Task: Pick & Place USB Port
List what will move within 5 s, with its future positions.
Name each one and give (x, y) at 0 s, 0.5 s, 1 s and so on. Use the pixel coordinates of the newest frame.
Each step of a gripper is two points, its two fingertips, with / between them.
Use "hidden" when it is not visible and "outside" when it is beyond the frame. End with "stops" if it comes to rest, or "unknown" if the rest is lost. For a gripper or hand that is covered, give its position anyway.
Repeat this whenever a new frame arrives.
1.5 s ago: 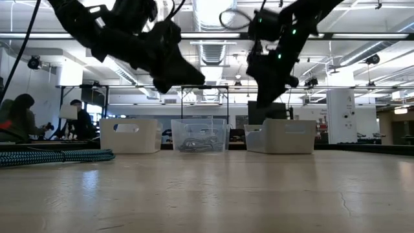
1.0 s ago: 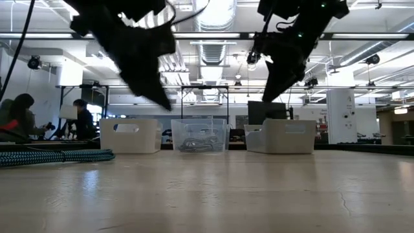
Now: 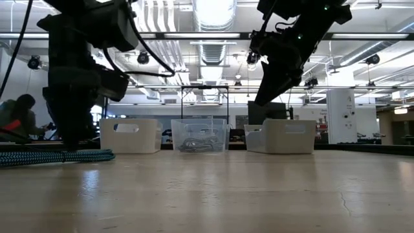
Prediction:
teal braided USB cable bundle: (49, 157) (56, 158) (63, 159) (71, 160) (109, 144) (193, 89) (220, 52) (227, 34) (228, 36) stops
robot's left gripper: (73, 149)/(73, 149) (80, 154)/(81, 152) (86, 151)/(86, 149) (93, 165)/(93, 163) (122, 155)/(121, 155) (202, 79)/(202, 79) (224, 40)/(224, 39) (229, 22)/(229, 22) (229, 22)/(229, 22) (229, 24)/(229, 24) (229, 26)/(229, 26)
robot's right gripper: (257, 103)/(260, 104) (257, 103)/(260, 104) (257, 103)/(260, 104) (258, 104)/(260, 104) (258, 104)/(260, 105) (254, 63)/(254, 66) (257, 39)/(256, 44) (236, 34)/(236, 41) (219, 40)/(222, 46) (220, 43)/(221, 45) (221, 47)/(221, 48)

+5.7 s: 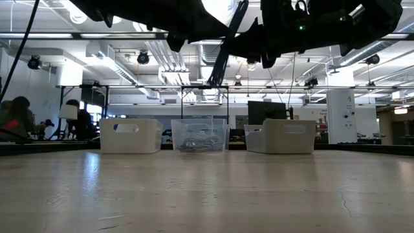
teal braided USB cable bundle: (228, 43) (247, 54) (284, 72) (284, 104) hidden hidden hidden hidden hidden hidden hidden
robot's left gripper: (227, 33)/(228, 32) (222, 45)/(226, 42) (219, 51)/(223, 48) (219, 51)/(223, 49) (218, 52)/(222, 50) (216, 57)/(220, 54) (216, 57)/(220, 55) (216, 57)/(220, 55) (208, 61)/(211, 59) (174, 42)/(176, 39) (142, 42)/(143, 39)
robot's right gripper: (221, 49)/(222, 50) (240, 61)/(240, 62) (280, 76)/(281, 76) (279, 111)/(280, 111) (282, 126)/(283, 126) (277, 134)/(278, 134) (283, 136)/(284, 135) (279, 136)/(282, 135) (272, 107)/(274, 107) (293, 79)/(293, 80) (315, 47)/(312, 50)

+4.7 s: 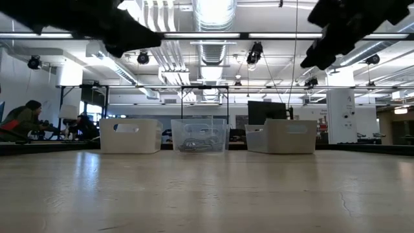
robot's left gripper: (161, 42)/(162, 39) (133, 45)/(133, 42) (123, 45)/(122, 42) (122, 45)/(121, 42) (121, 53)/(120, 50) (121, 59)/(119, 56) (120, 70)/(118, 67) stops
robot's right gripper: (304, 65)/(302, 67) (321, 44)/(318, 47) (325, 39)/(322, 41) (323, 54)/(319, 57) (327, 55)/(323, 57) (328, 56)/(324, 59) (328, 59)/(324, 62) (328, 64)/(325, 67) stops

